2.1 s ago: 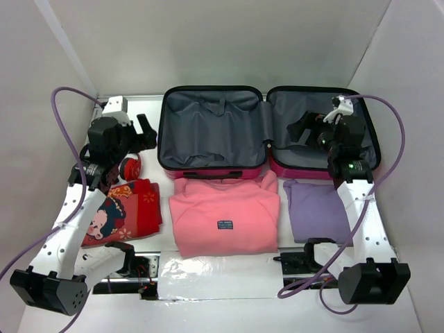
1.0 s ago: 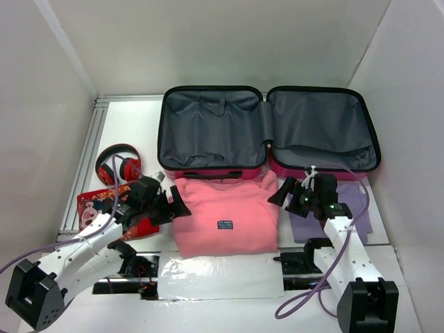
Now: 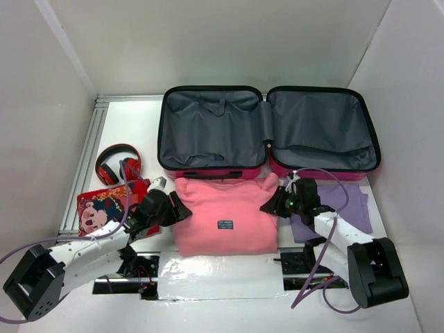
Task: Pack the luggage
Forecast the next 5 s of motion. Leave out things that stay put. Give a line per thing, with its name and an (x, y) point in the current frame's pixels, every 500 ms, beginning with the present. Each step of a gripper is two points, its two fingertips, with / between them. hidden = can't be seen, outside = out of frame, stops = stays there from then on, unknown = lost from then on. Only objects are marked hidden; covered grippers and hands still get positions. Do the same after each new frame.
pink folded sweatshirt: (225, 216) (225, 184) (225, 153) (212, 102) (213, 108) (212, 115) (212, 120) stops
robot's left gripper: (180, 216)/(191, 212) (185, 209)/(187, 209) (190, 151)/(193, 151) (169, 90)/(171, 90) (174, 95)/(176, 94) (181, 110)/(182, 110) (176, 117)/(177, 116) (173, 118)/(189, 114) (160, 76)/(181, 76) (173, 109)/(192, 108) (180, 120)/(198, 117)
robot's right gripper: (261, 208)/(265, 210) (259, 207)/(262, 208) (255, 135)/(258, 136) (243, 85)/(246, 85) (239, 94)/(242, 95) (245, 101)/(248, 102) (243, 115)/(245, 116) (238, 105)/(253, 107) (263, 80)/(286, 80) (300, 142)/(324, 152) (293, 170)/(313, 182)

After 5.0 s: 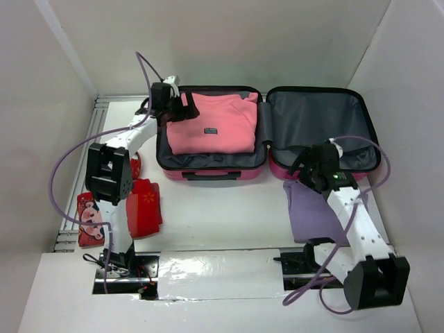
red cartoon-print garment: (120, 212) (120, 212) (120, 212) (120, 212) (127, 210) (156, 208) (199, 212) (221, 212) stops
robot's left gripper: (181, 116)/(199, 113) (170, 90)/(190, 90) (117, 171)/(135, 154) (120, 217)/(128, 194) (129, 232)/(138, 212) (155, 224)/(171, 211) (202, 234)/(219, 221) (234, 218)/(250, 202) (189, 219)/(211, 208) (180, 214)/(200, 209) (184, 207)/(200, 203)
robot's right gripper: (290, 171)/(309, 183) (293, 185)/(309, 199) (287, 188)/(302, 200) (280, 183)/(297, 193) (280, 175)/(297, 184) (279, 175)/(297, 185) (277, 174)/(295, 183) (277, 164)/(295, 172) (266, 185)/(282, 190) (253, 203)/(268, 206) (242, 207)/(254, 208)

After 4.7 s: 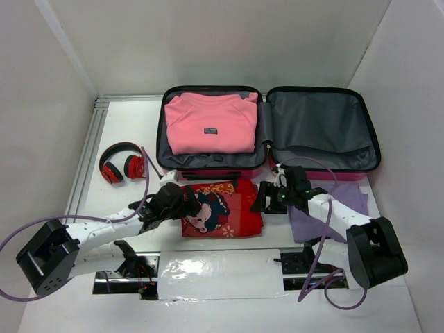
red cartoon-print garment: (222, 210) (220, 208) (217, 207) (216, 206) (215, 189) (211, 136) (211, 111) (212, 114) stops
robot's left gripper: (182, 210)/(200, 206) (188, 206)/(197, 204) (177, 209)/(196, 203) (178, 210)/(190, 205) (187, 209)/(191, 207) (182, 153)/(187, 152) (182, 100)/(186, 99) (182, 116)/(186, 115) (167, 105)/(186, 100) (193, 88)/(215, 89) (217, 144)/(238, 149)
robot's right gripper: (250, 209)/(264, 211) (241, 207)/(248, 207) (238, 207)/(241, 208) (238, 207)/(241, 207) (240, 211)/(244, 211) (239, 154)/(243, 154) (238, 103)/(242, 103) (232, 116)/(235, 116) (236, 100)/(255, 101) (301, 103)/(327, 110) (303, 175)/(321, 188)

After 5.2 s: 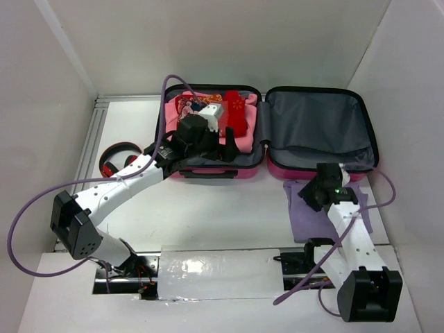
purple folded shirt: (328, 212) (328, 212) (306, 208) (261, 210) (233, 210) (232, 210) (232, 210) (232, 210) (232, 211) (229, 214) (219, 169)
robot's left gripper: (218, 146)/(239, 151) (207, 148)/(229, 152) (196, 149)/(218, 152) (178, 147)/(201, 147) (157, 156)/(180, 154) (168, 180)/(187, 177) (187, 212)/(205, 210) (189, 209)/(207, 205) (199, 205)/(207, 203) (201, 205)/(201, 205) (193, 187)/(193, 187)
robot's right gripper: (301, 195)/(308, 202) (304, 206)/(304, 206) (280, 201)/(280, 201) (233, 213)/(233, 213) (206, 206)/(206, 206) (222, 191)/(238, 195) (259, 208)/(279, 215) (260, 202)/(277, 207) (256, 200)/(263, 202) (252, 203)/(252, 203) (246, 182)/(248, 182)

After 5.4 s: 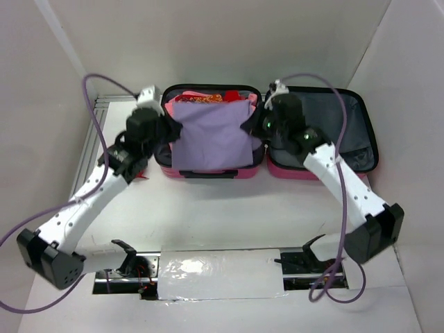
purple folded shirt: (212, 135) (212, 128) (212, 121) (212, 115) stops
robot's left gripper: (180, 124)/(180, 124) (176, 82)/(176, 82) (181, 112)/(181, 112) (170, 109)/(187, 103) (171, 94)/(188, 92) (191, 132)/(192, 132) (176, 126)/(193, 125) (97, 136)/(117, 124) (93, 154)/(111, 146) (95, 151)/(112, 147) (103, 149)/(115, 149)
robot's right gripper: (243, 126)/(244, 126) (242, 84)/(244, 85) (239, 115)/(241, 115) (239, 98)/(255, 101) (245, 82)/(245, 82) (233, 104)/(233, 104) (238, 83)/(240, 83) (235, 81)/(242, 78) (245, 101)/(252, 100) (252, 103)/(259, 103) (252, 105)/(259, 105)

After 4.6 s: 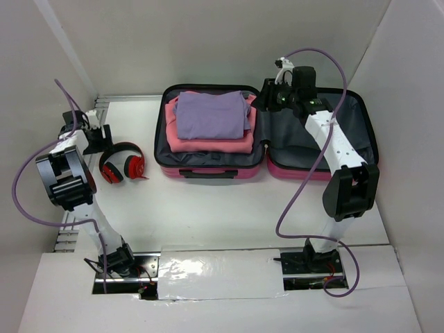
red and black headphones: (122, 162) (121, 162) (127, 158) (131, 134) (141, 109) (197, 123) (209, 136) (209, 144) stops
robot's left gripper: (97, 152)/(114, 149) (105, 149)/(115, 149) (112, 152)/(114, 152) (105, 141)/(105, 141) (128, 84)/(128, 84) (187, 100)/(187, 100) (198, 117)/(199, 117) (199, 127)/(199, 127) (188, 113)/(205, 125) (185, 82)/(206, 90) (184, 105)/(205, 111)
robot's right gripper: (252, 103)/(259, 103) (252, 107)/(259, 106) (253, 109)/(260, 109) (260, 108)/(267, 108) (284, 97)/(296, 100) (286, 108)/(307, 115) (301, 123)/(323, 134) (308, 137)/(328, 153) (309, 150)/(325, 169) (326, 159)/(337, 181) (342, 169)/(350, 189)

